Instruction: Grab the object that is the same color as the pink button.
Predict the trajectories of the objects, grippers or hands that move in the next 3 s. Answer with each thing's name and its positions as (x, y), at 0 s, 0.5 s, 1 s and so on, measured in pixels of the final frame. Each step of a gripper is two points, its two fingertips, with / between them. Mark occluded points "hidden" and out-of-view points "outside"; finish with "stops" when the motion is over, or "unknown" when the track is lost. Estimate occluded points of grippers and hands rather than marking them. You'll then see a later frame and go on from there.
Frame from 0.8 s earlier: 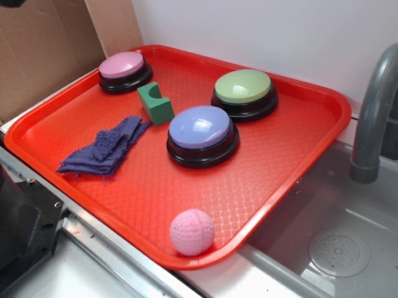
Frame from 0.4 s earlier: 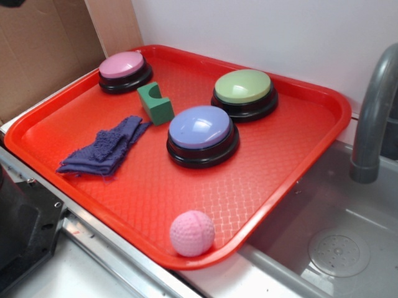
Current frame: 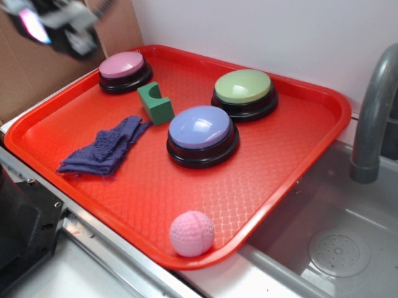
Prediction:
pink dimpled ball: (192, 233) (192, 233) (190, 234) (189, 235) (188, 235) (150, 178) (127, 143)
robot's right gripper: (52, 41)/(83, 53) (142, 142)/(180, 160) (173, 222)/(215, 245) (172, 245)/(210, 268) (174, 244)/(203, 261) (145, 183)/(169, 197) (84, 104)/(102, 117)

